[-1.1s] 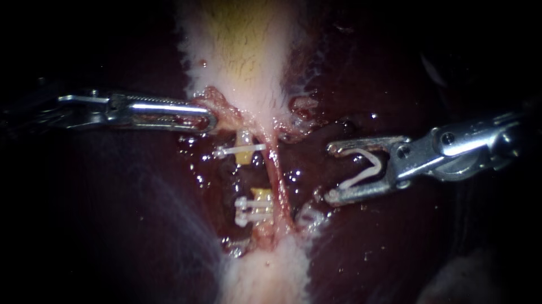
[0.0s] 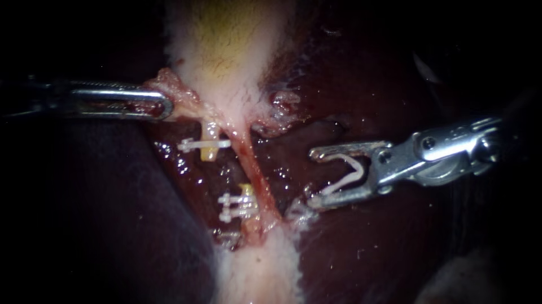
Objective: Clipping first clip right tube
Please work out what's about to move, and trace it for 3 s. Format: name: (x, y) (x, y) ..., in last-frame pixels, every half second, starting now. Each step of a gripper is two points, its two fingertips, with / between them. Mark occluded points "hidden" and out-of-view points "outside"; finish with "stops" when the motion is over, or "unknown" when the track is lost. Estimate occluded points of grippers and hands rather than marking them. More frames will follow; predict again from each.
white surgical clip: (344, 174) (305, 194) (270, 210) (264, 231) (262, 242) (259, 236) (256, 226)
right gripper: (311, 154)/(309, 203) (277, 175)/(274, 221) (247, 191)/(240, 236) (239, 215)/(235, 261) (224, 231)/(230, 273) (223, 229)/(227, 258) (221, 225)/(222, 237)

